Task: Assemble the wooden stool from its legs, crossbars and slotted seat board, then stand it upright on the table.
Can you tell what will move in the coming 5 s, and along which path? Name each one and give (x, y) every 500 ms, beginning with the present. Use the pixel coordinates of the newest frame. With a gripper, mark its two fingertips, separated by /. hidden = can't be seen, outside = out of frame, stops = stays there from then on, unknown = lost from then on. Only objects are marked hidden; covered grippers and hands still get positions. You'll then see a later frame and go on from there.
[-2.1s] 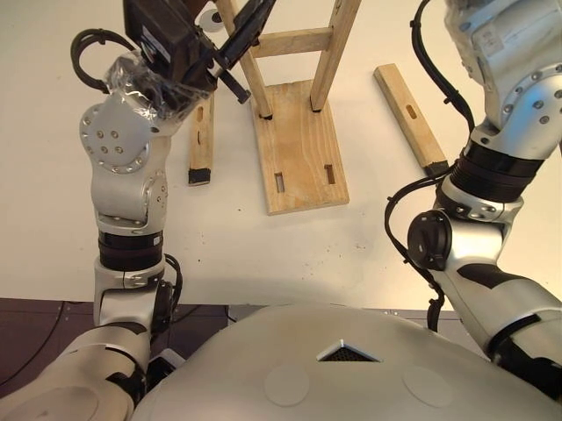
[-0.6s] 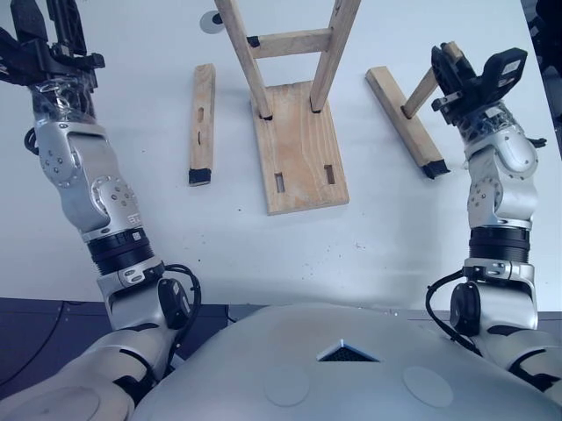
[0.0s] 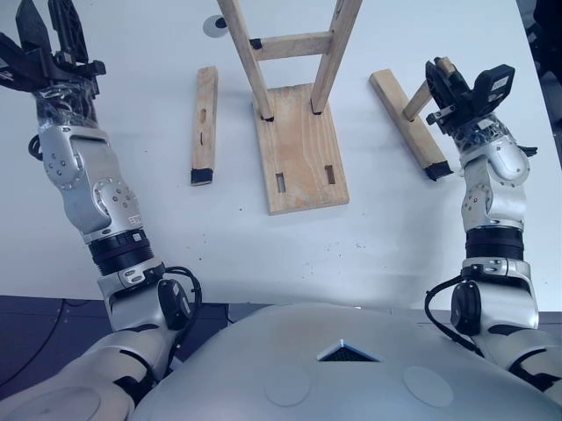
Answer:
wooden leg with taped tenon: (409, 125) (411, 122) (411, 126) (413, 126) (415, 116) (443, 22) (378, 46) (329, 56) (259, 85) (231, 120) (226, 132)
short wooden crossbar: (428, 89) (432, 88) (436, 92) (440, 89) (455, 79) hidden hidden hidden (339, 69) (307, 114) (302, 121)
left gripper: (25, 0)/(58, 0) (32, 4)/(61, 0) (31, 11)/(58, 0) (32, 23)/(59, 9) (114, 0)/(148, 0) (303, 0)/(329, 0) (336, 0)/(363, 0) (328, 23)/(352, 32) (289, 81)/(305, 105) (265, 120)/(278, 146) (262, 129)/(274, 157)
right gripper: (427, 61)/(438, 57) (431, 60)/(443, 56) (414, 128)/(430, 120) (406, 157)/(432, 139) (421, 146)/(441, 136) (430, 14)/(452, 0) (381, 79)/(397, 51) (364, 109)/(375, 81) (360, 148)/(366, 124) (365, 169)/(375, 147) (368, 167)/(379, 145)

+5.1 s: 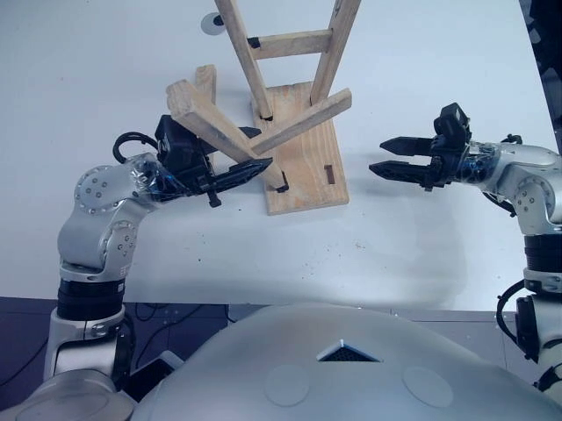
wooden leg with taped tenon: (225, 134) (235, 143) (260, 142) (244, 140) (243, 149) stops
wooden leg with taped tenon: (203, 124) (203, 124) (206, 125) (201, 125) (203, 124) (202, 124) (166, 81) (150, 13) (223, 14) (238, 17) (357, 37)
short wooden crossbar: (301, 122) (311, 141) (326, 146) (314, 148) (315, 155) stops
left gripper: (261, 131)/(273, 160) (270, 140)/(278, 172) (288, 143)/(294, 173) (277, 144)/(280, 175) (228, 158)/(237, 179) (188, 149)/(213, 151) (149, 100)/(177, 98) (143, 8)/(172, 5) (235, 0)/(257, 0) (245, 0)/(266, 0) (212, 32)/(225, 52)
right gripper: (369, 167)/(379, 145) (367, 167)/(379, 145) (362, 168)/(374, 146) (361, 164)/(375, 144) (359, 166)/(373, 146) (359, 168)/(373, 149) (361, 161)/(377, 144) (364, 151)/(382, 134) outside outside (373, 18)/(383, 9)

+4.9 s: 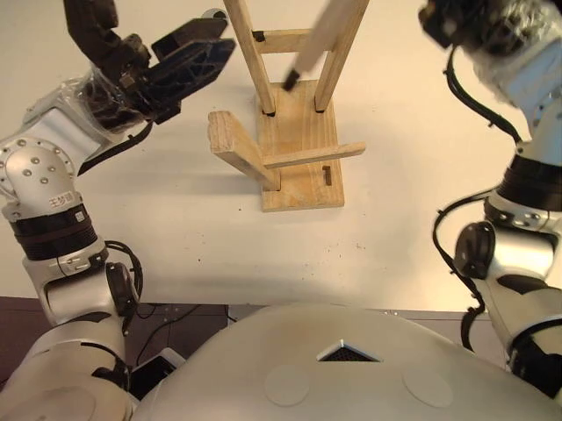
slotted wooden seat board: (299, 146) (299, 146) (299, 147) (299, 147) (299, 147) (294, 145) (287, 142) (282, 137) (278, 131) stops
wooden leg with taped tenon: (241, 149) (241, 149) (241, 149) (241, 149) (240, 149) (233, 146) (222, 141) (213, 135) (206, 124) (205, 119) (205, 118)
wooden leg with taped tenon: (329, 26) (394, 77) (397, 103) (393, 114) (388, 125) (379, 127) (367, 124) (357, 120) (345, 115) stops
short wooden crossbar: (313, 155) (313, 155) (313, 155) (313, 154) (312, 154) (306, 151) (296, 148) (287, 144) (279, 136) stops
wooden H-shaped leg frame: (296, 41) (296, 41) (295, 42) (295, 42) (294, 43) (289, 41) (282, 37) (275, 32) (272, 29) (274, 28) (276, 26)
left gripper: (227, 20)/(234, 42) (195, 59)/(215, 73) (194, 73)/(216, 83) (196, 79)/(218, 89) (198, 85)/(221, 95) (240, 74)/(260, 83) (310, 51)/(323, 60) (320, 90)/(319, 127) (300, 125)/(301, 147) (273, 110)/(278, 134) (235, 85)/(246, 111)
right gripper: (373, 0)/(386, 0) (366, 89)/(373, 69) (360, 132)/(364, 109) (356, 146)/(359, 119) (353, 159)/(353, 129) (345, 162)/(344, 132) (334, 160)/(334, 129) (325, 156)/(326, 125) (315, 151)/(317, 120) (316, 154)/(318, 123) (323, 162)/(325, 130)

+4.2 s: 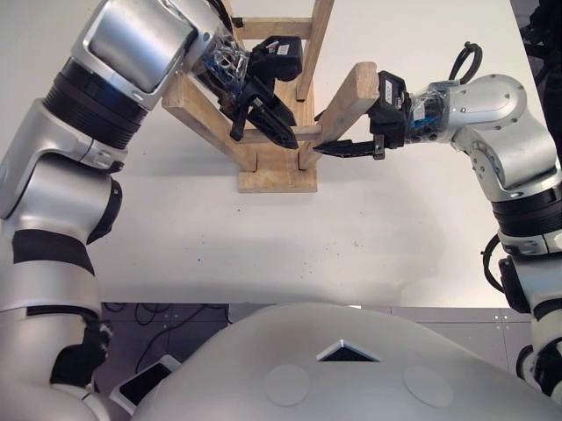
slotted wooden seat board: (278, 130) (278, 130) (279, 129) (280, 129) (286, 132) (288, 129) (287, 128) (288, 143) (289, 167) (288, 178) (290, 204)
wooden leg with taped tenon: (205, 120) (205, 119) (205, 117) (205, 116) (255, 127) (307, 130) (316, 127) (350, 136) (378, 153) (386, 116) (365, 98)
wooden leg with taped tenon: (341, 114) (342, 114) (344, 113) (346, 113) (371, 90) (388, 54) (382, 50) (372, 51) (366, 60) (356, 68) (344, 132)
short wooden crossbar: (278, 134) (278, 134) (278, 134) (278, 133) (311, 124) (345, 103) (348, 94) (356, 95) (357, 115) (356, 103) (351, 118)
wooden H-shaped leg frame: (273, 29) (275, 27) (277, 25) (278, 24) (262, 33) (240, 39) (233, 42) (221, 72) (215, 106) (213, 101) (230, 107)
left gripper: (295, 125)/(298, 147) (258, 100)/(265, 125) (220, 75)/(233, 102) (183, 50)/(200, 79) (245, 119)/(261, 143) (232, 135)/(248, 158) (187, 119)/(205, 141) (211, 157)/(225, 181) (231, 162)/(245, 182) (231, 163)/(243, 177) (235, 151)/(242, 146)
right gripper: (312, 149)/(314, 119) (319, 157)/(321, 126) (326, 165)/(327, 133) (333, 174)/(334, 140) (339, 175)/(345, 181) (320, 163)/(328, 129) (294, 164)/(310, 141) (315, 169)/(329, 151) (333, 188)/(342, 168) (337, 176)/(348, 159) (344, 139)/(350, 146)

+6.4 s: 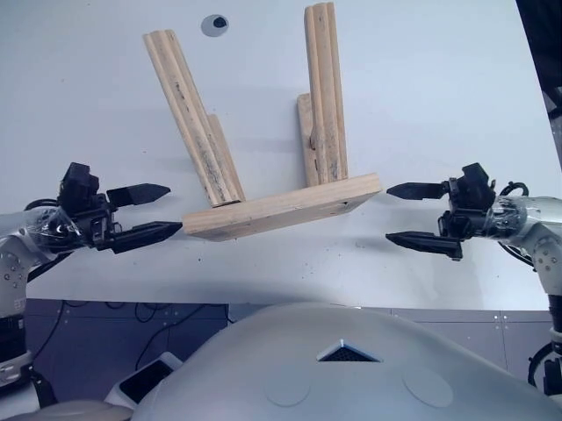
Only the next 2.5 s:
slotted wooden seat board: (283, 209) (283, 209) (281, 195) (285, 142) (298, 50) (309, 21)
wooden leg with taped tenon: (328, 95) (328, 95) (332, 83) (345, 91) (365, 117) (367, 92)
wooden leg with taped tenon: (310, 140) (310, 140) (320, 143) (336, 144) (352, 125) (342, 54)
short wooden crossbar: (317, 130) (317, 130) (325, 123) (330, 118) hidden (355, 54)
wooden H-shaped leg frame: (202, 128) (202, 128) (199, 116) (206, 117) (227, 128) (241, 96)
left gripper: (170, 189)/(184, 225) (206, 203)/(219, 241) (205, 202)/(219, 230) (189, 147)/(201, 152) (178, 35)/(182, 15) (206, 0)/(206, 0)
right gripper: (385, 236)/(386, 191) (354, 222)/(363, 183) (354, 207)/(364, 177) (379, 149)/(388, 139) (420, 39)/(425, 55) (417, 0)/(420, 0)

